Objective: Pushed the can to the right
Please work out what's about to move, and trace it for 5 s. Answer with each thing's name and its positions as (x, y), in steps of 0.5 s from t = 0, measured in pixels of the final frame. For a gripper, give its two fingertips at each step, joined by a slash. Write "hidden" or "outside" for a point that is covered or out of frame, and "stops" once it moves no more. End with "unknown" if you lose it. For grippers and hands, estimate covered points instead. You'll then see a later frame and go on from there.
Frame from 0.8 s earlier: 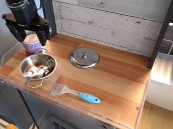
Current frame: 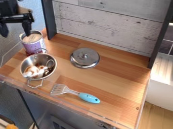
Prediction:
purple can: (34, 44) (34, 44) (34, 44) (34, 44) (34, 44) (42, 45) (48, 45) (54, 47) (64, 50) (75, 53) (86, 57)
steel lid: (85, 58) (85, 58) (85, 58) (85, 58) (85, 58) (85, 58) (85, 58) (85, 58) (91, 59) (103, 62) (114, 64)
white and brown plush dog: (36, 72) (36, 72) (36, 72) (36, 72) (36, 72) (34, 71) (34, 71) (33, 69) (34, 68) stops
black robot gripper: (5, 37)/(28, 36) (0, 33)/(18, 30) (0, 36)/(15, 30) (8, 40)/(21, 33) (16, 45)/(28, 37) (25, 47)/(36, 39) (33, 49)/(43, 40) (40, 51)/(50, 42) (49, 54)/(59, 44) (61, 57)/(71, 47) (71, 60)/(82, 50)

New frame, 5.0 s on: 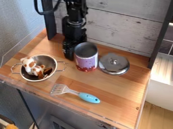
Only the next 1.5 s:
purple can: (86, 57) (90, 58) stops
steel lid: (114, 64) (117, 64) stops
black robot gripper: (71, 60)/(82, 50) (75, 59)/(86, 49) (69, 50)/(82, 41) (60, 39)/(75, 30)

